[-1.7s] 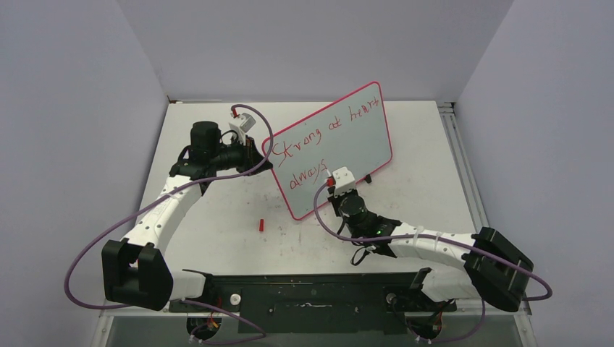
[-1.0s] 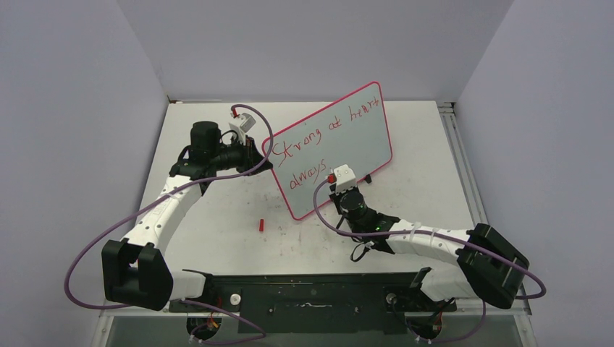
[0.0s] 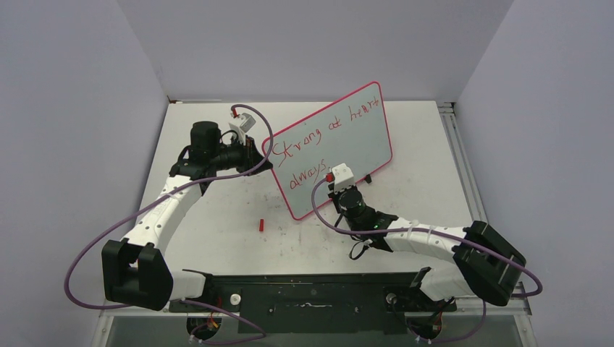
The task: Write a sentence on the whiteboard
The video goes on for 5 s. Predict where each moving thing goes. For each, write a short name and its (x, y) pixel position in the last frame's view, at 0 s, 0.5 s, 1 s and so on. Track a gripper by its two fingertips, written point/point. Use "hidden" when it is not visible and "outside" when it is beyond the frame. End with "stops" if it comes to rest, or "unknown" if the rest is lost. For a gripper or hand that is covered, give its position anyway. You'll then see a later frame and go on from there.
white marker pen: (334, 179) (343, 176) (351, 172) (361, 175) (366, 173) (367, 173) (367, 173) (367, 174) (367, 175) (363, 181) (346, 192)
red marker cap: (261, 225) (261, 225) (261, 225) (261, 225) (261, 225) (261, 225) (261, 225) (261, 225) hidden hidden (258, 192)
robot's left gripper: (271, 163)/(272, 164) (271, 163)/(272, 164) (267, 161)/(274, 165) (257, 170)/(270, 177) (239, 195)/(255, 195) (253, 218)/(268, 218) (256, 223)/(267, 223) (257, 226)/(263, 226) (261, 227)/(262, 227) (251, 208)/(253, 208) (254, 193)/(257, 194)
robot's right gripper: (337, 188)/(341, 186) (340, 184)/(344, 182) (351, 177)/(356, 176) (360, 178)/(364, 177) (364, 175)/(369, 174) (364, 176)/(369, 174) (364, 176)/(369, 175) (365, 176)/(370, 175) (364, 177)/(369, 176) (361, 183)/(366, 181) (345, 195)/(349, 192)

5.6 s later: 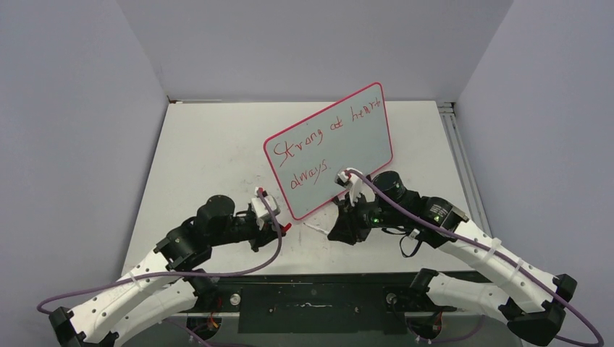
white marker pen: (330, 234) (335, 259) (337, 265) (337, 268) (337, 269) (336, 270) (333, 270) (329, 271) (321, 273) (313, 275) (309, 277)
red marker cap: (286, 228) (296, 250) (300, 263) (302, 270) (302, 272) (302, 273) (301, 274) (301, 276) (298, 278) (294, 278) (290, 279)
robot's left gripper: (284, 229)/(285, 231) (295, 250)/(295, 253) (298, 264)/(298, 267) (299, 270)/(299, 273) (300, 271)/(300, 274) (301, 271)/(300, 274) (301, 272)/(300, 275) (302, 274)/(302, 277) (300, 277)/(300, 279) (291, 276)/(291, 278) (287, 278)/(287, 281)
robot's right gripper: (329, 236)/(331, 233) (336, 261)/(337, 258) (339, 268)/(340, 265) (337, 270)/(338, 268) (337, 271)/(338, 268) (336, 271)/(337, 269) (335, 271)/(336, 269) (329, 271)/(330, 269) (321, 274)/(323, 272) (312, 276)/(314, 274) (308, 281)/(309, 279)

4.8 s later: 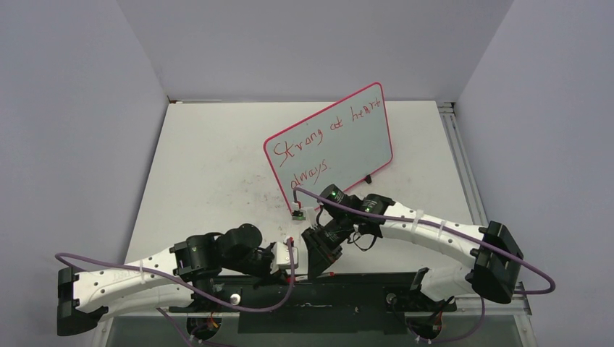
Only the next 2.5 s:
white marker pen: (309, 277) (311, 277) (328, 240) (340, 237) (332, 243) (331, 243)
red marker cap: (290, 279) (291, 278) (311, 230) (331, 225) (326, 231) (324, 233)
robot's left gripper: (288, 278)/(288, 280) (288, 274)/(288, 279) (274, 219)/(290, 242) (212, 188)/(241, 185) (198, 188)/(227, 182) (191, 187)/(221, 180)
robot's right gripper: (309, 279)/(311, 277) (309, 279)/(311, 276) (327, 243)/(331, 240) (342, 237)/(347, 236) (333, 246)/(337, 244) (324, 252)/(347, 243)

